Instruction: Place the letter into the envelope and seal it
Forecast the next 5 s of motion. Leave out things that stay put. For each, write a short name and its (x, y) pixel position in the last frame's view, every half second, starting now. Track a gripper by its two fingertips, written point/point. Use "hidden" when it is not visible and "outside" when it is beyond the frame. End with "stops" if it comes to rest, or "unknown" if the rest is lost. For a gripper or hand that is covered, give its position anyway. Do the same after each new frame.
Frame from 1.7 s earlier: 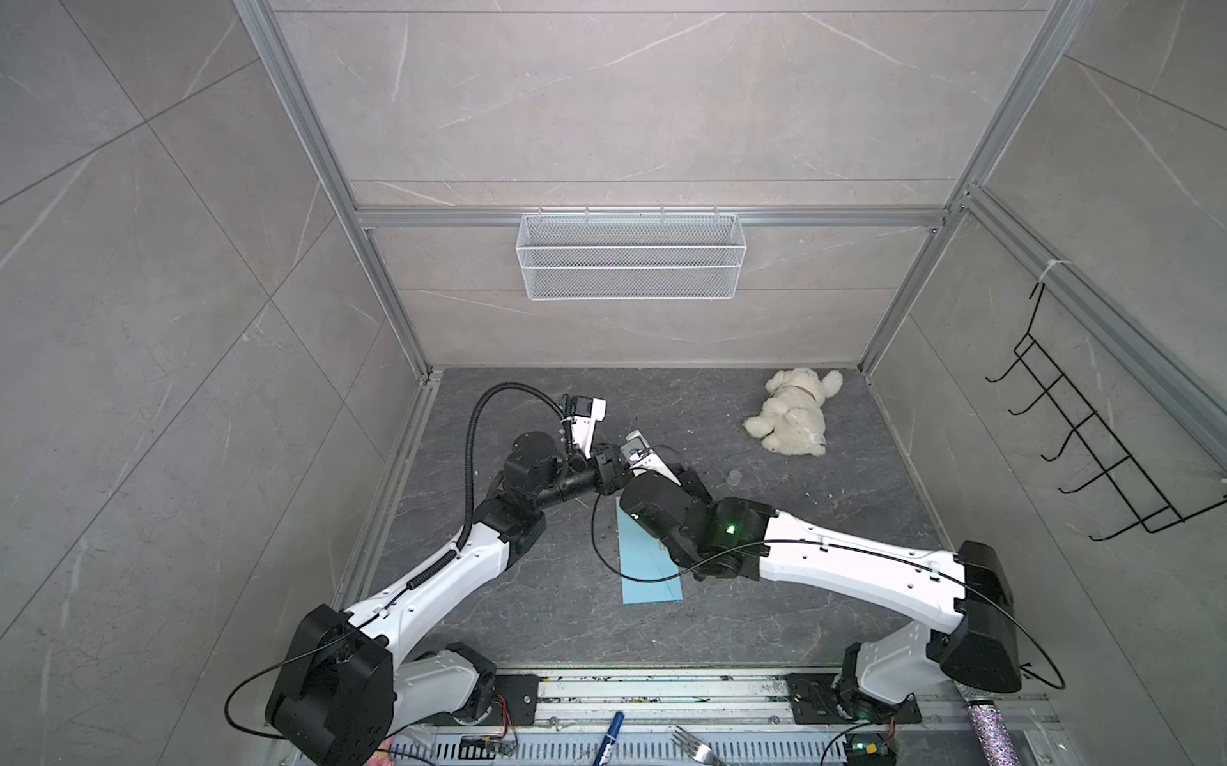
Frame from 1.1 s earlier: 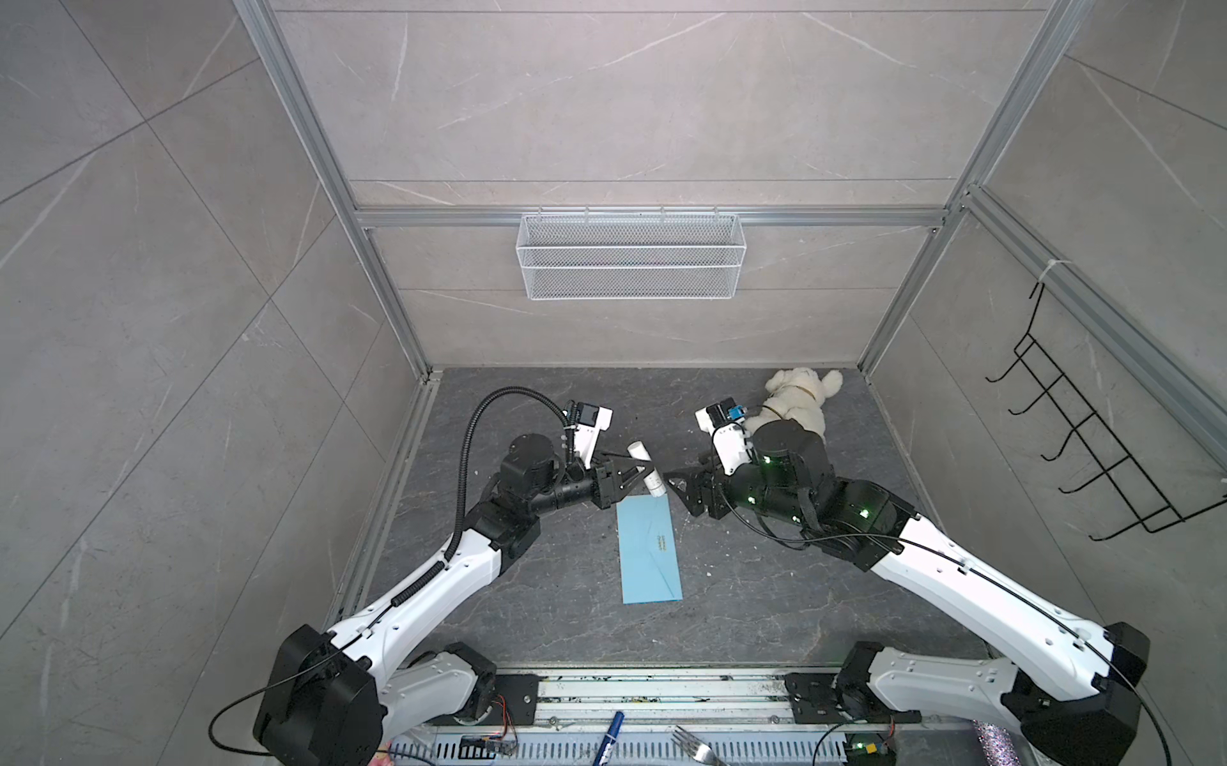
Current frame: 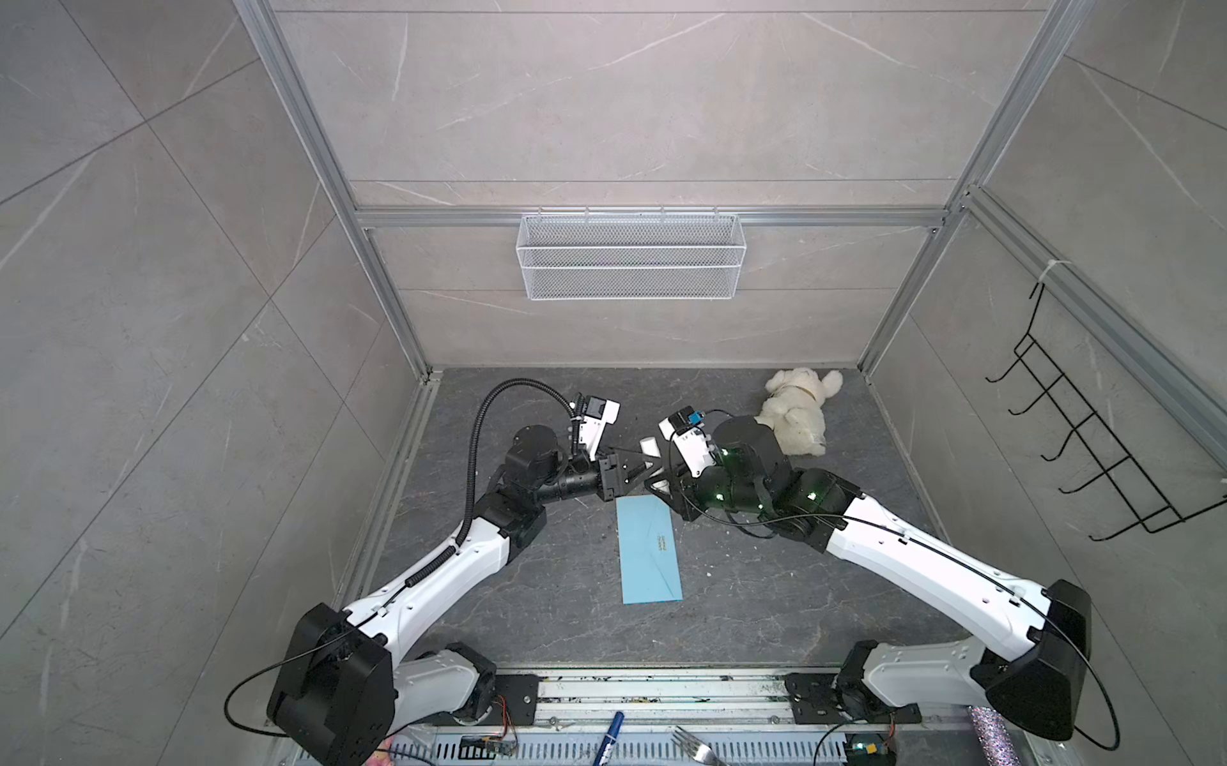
white glue stick: (656, 465) (654, 461) (652, 458) (644, 462) (634, 465) (630, 464) stops
left gripper: (661, 465)/(652, 456) (658, 463)/(648, 449) (656, 461)/(644, 442) (654, 463)/(639, 451) (649, 467)/(632, 460) (644, 470)/(627, 462) (642, 472)/(625, 462) (642, 474)/(625, 464) stops
right gripper: (648, 484)/(665, 477) (645, 480)/(662, 473) (642, 477)/(660, 469) (650, 457)/(674, 466) (650, 439)/(672, 458) (640, 444)/(654, 457) (635, 450)/(646, 461) (637, 449)/(647, 459) (637, 449)/(647, 458) (634, 449)/(646, 460) (670, 433)/(681, 445)

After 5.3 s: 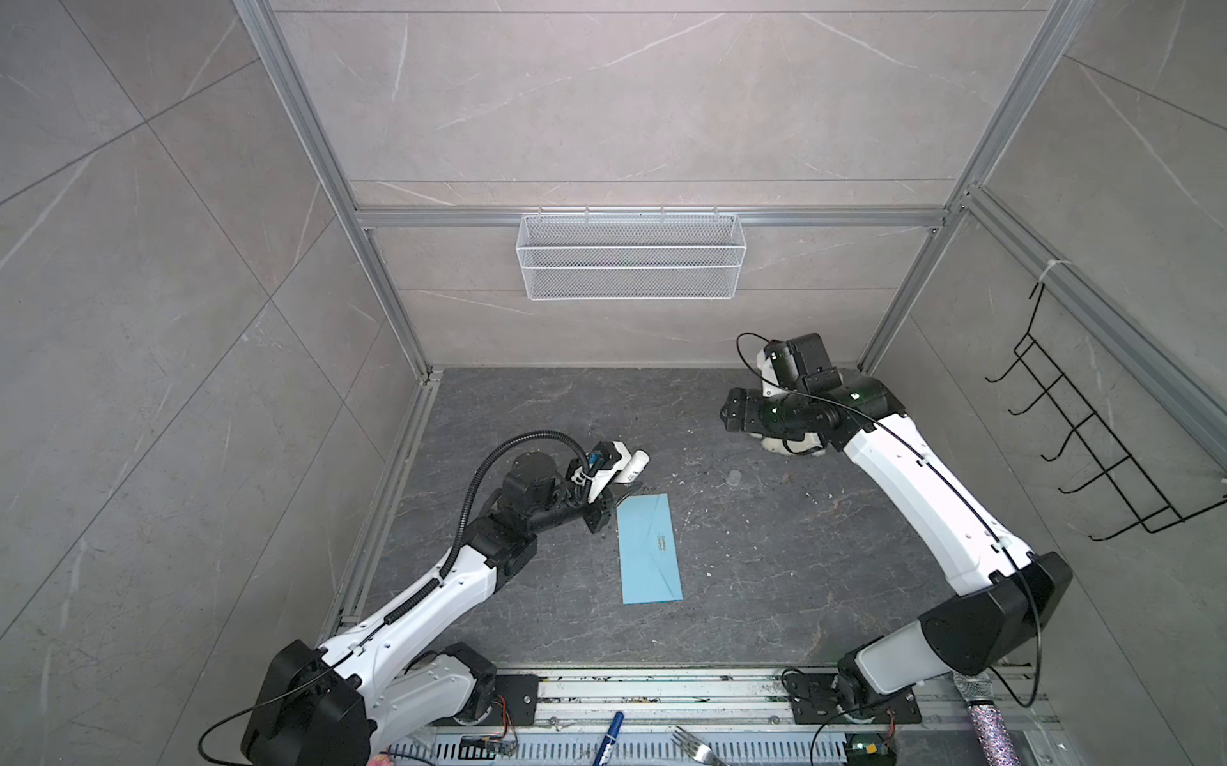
clear glue cap: (734, 479) (734, 479) (734, 479) (734, 479) (734, 479) (734, 479) (734, 479) (732, 478) (727, 461) (708, 443) (684, 455)
right gripper: (723, 412)/(730, 423) (725, 454)/(744, 456) (721, 467)/(746, 471) (723, 470)/(746, 474) (723, 467)/(743, 473) (722, 468)/(742, 473) (721, 470)/(740, 474) (721, 471)/(738, 474) (719, 454)/(732, 458) (704, 435)/(714, 442) (680, 448)/(690, 454)

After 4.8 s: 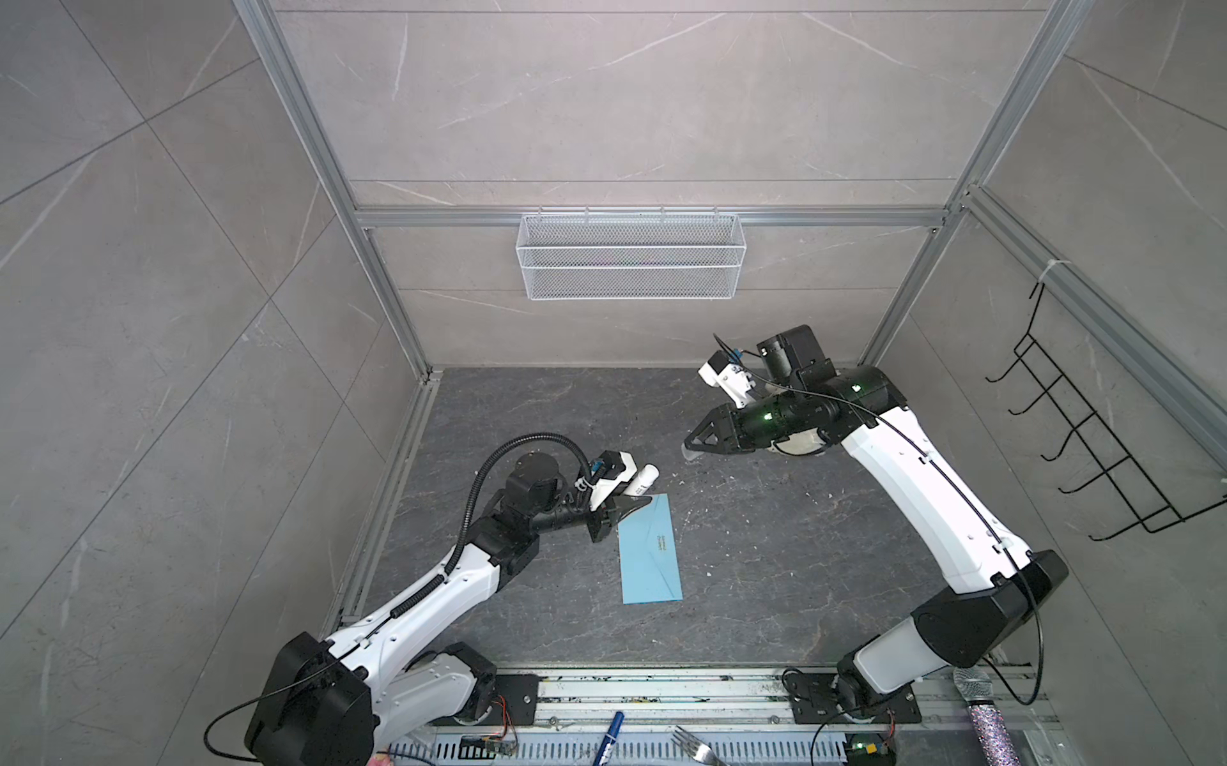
white glue stick: (638, 484) (640, 486) (641, 487) (642, 488) (642, 489) (642, 490) (641, 493) (639, 499) (635, 505) (630, 512) (626, 510)
clear glue cap: (688, 452) (679, 460) (669, 468) (662, 474) (657, 475) (654, 478) (651, 482) (648, 487) (644, 494) (640, 500) (636, 498)
left gripper: (650, 498)/(633, 486) (651, 500)/(634, 488) (653, 502)/(636, 489) (654, 504)/(637, 490) (654, 504)/(637, 491) (654, 507)/(637, 493) (652, 509)/(635, 496) (650, 514)/(633, 501) (647, 520)/(630, 507) stops
right gripper: (684, 444)/(694, 450) (673, 453)/(684, 459) (662, 462)/(673, 468) (654, 467)/(665, 474) (650, 468)/(661, 475) (647, 471)/(658, 477) (645, 476)/(656, 481) (641, 481)/(654, 487) (637, 488)/(651, 494) stops

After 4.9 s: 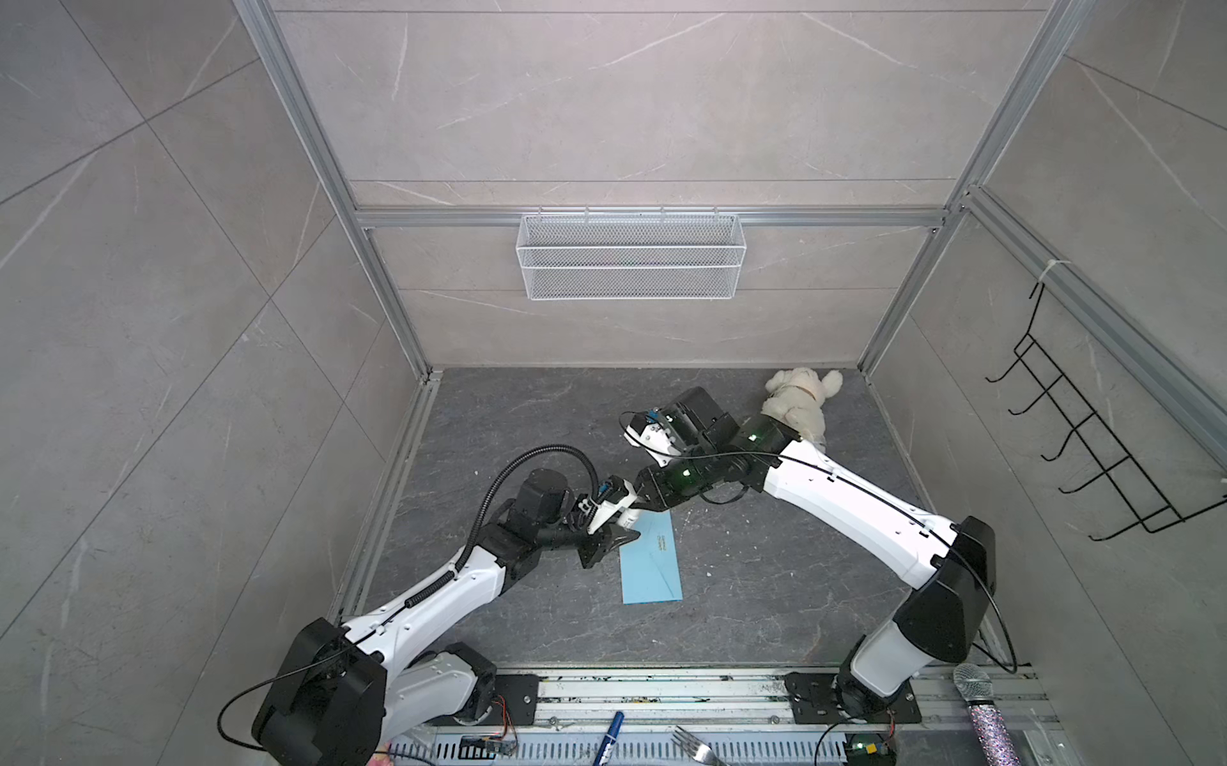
white glue stick: (627, 517) (624, 482) (605, 440) (561, 420) (538, 442) (533, 453) (531, 458) stops
clear glue cap: (637, 506) (633, 470) (612, 427) (583, 396) hidden hidden hidden hidden hidden hidden hidden
left gripper: (640, 532)/(623, 519) (636, 496)/(618, 485) (616, 455)/(599, 447) (570, 436)/(555, 432) (546, 452)/(531, 451) (540, 459)/(525, 459) (539, 463)/(523, 463) (539, 465)/(523, 465) (539, 465)/(524, 465) (543, 465)/(527, 466) (550, 467)/(516, 470)
right gripper: (631, 502)/(644, 507) (648, 453)/(669, 475) (666, 426)/(688, 460) (682, 434)/(694, 469) (690, 441)/(701, 479) (696, 448)/(706, 485) (699, 452)/(708, 488) stops

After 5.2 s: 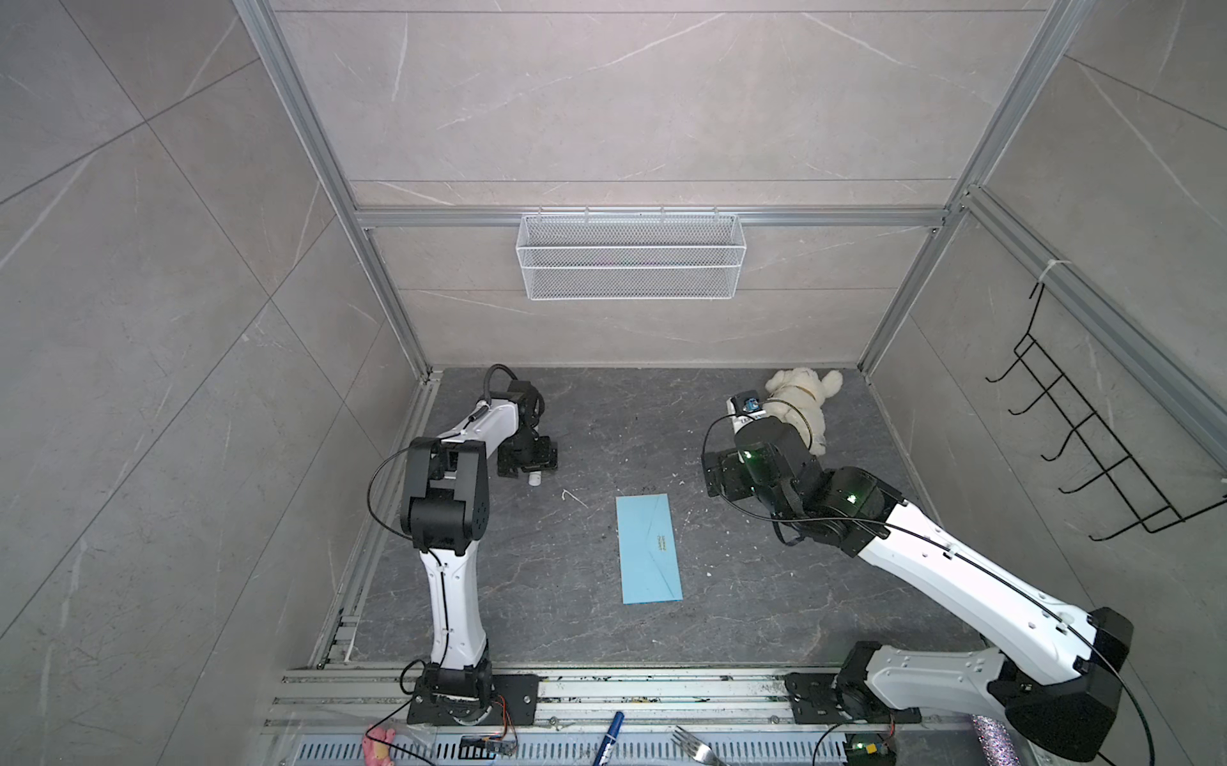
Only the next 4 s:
left gripper: (552, 467)/(512, 471) (533, 425)/(500, 429) (514, 496)/(483, 498) (509, 502)/(448, 511) (515, 502)/(449, 510) (517, 495)/(456, 504) (516, 488)/(464, 494) stops
right gripper: (704, 458)/(711, 494) (730, 446)/(734, 479) (776, 460)/(776, 486) (789, 469)/(784, 494) (789, 469)/(783, 493) (783, 472)/(778, 495) (776, 479)/(773, 502) stops

